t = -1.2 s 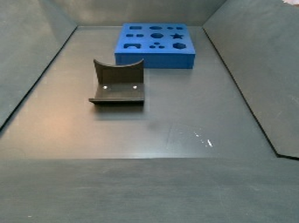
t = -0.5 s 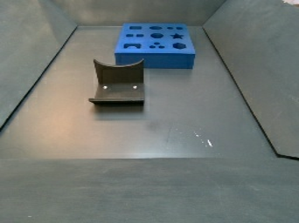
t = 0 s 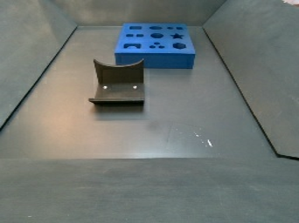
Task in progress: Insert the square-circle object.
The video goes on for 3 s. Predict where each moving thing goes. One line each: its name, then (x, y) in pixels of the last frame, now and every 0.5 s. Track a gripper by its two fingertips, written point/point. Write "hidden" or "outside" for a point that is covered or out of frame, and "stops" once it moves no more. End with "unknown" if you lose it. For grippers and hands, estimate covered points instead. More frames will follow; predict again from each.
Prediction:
red square-circle peg: hidden (164, 1) (167, 5) (169, 9) (175, 12) (179, 14) (180, 16)
robot gripper: outside outside outside (172, 1)/(171, 0) (176, 8)/(175, 6) (180, 12)/(179, 10) (181, 16)/(180, 14)

